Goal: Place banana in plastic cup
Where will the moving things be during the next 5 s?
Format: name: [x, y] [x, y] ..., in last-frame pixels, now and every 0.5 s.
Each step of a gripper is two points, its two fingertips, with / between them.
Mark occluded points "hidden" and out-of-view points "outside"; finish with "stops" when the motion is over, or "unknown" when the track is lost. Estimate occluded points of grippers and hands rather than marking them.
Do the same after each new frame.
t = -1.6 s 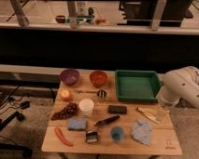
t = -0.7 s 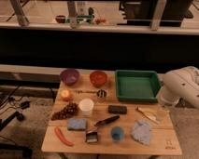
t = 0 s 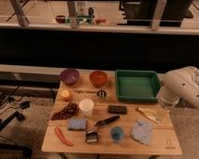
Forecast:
robot's right gripper: [159, 117]/[158, 96] [159, 117]/[158, 95] [154, 108]/[152, 88] [159, 114]/[157, 93] [158, 114]/[156, 94] [158, 115]/[156, 96] [159, 117]/[156, 99] [157, 118]/[154, 99] [158, 118]/[155, 101] [158, 119]/[155, 102] [159, 119]/[155, 104]

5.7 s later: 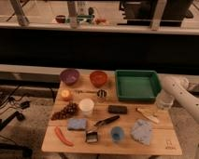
half-peeled banana: [149, 114] [152, 108] [150, 102] [145, 97] [145, 97] [145, 98] [142, 100] [133, 113] [123, 128] [114, 135] [112, 135]
robot's right gripper: [156, 113]/[156, 112] [160, 108]/[159, 107] [164, 97]/[164, 96] [154, 96]/[153, 95] [153, 96]/[153, 94] [154, 96]/[153, 95] [152, 97]/[152, 96] [142, 110]/[141, 108] [134, 124]/[134, 122] [123, 129]/[122, 128] [120, 129]/[119, 128]

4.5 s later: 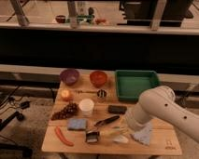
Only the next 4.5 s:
half-peeled banana: [114, 135] [112, 135] [111, 134] [112, 131] [113, 130] [115, 131] [117, 131] [118, 133] stops
robot's right gripper: [123, 129]/[122, 128] [120, 129]/[119, 128] [119, 129]/[118, 128] [119, 126]/[119, 125] [121, 124]/[120, 123] [123, 124]/[122, 123] [124, 126]/[124, 125] [125, 127]/[124, 126] [127, 131]/[122, 123] [131, 137]/[118, 117]

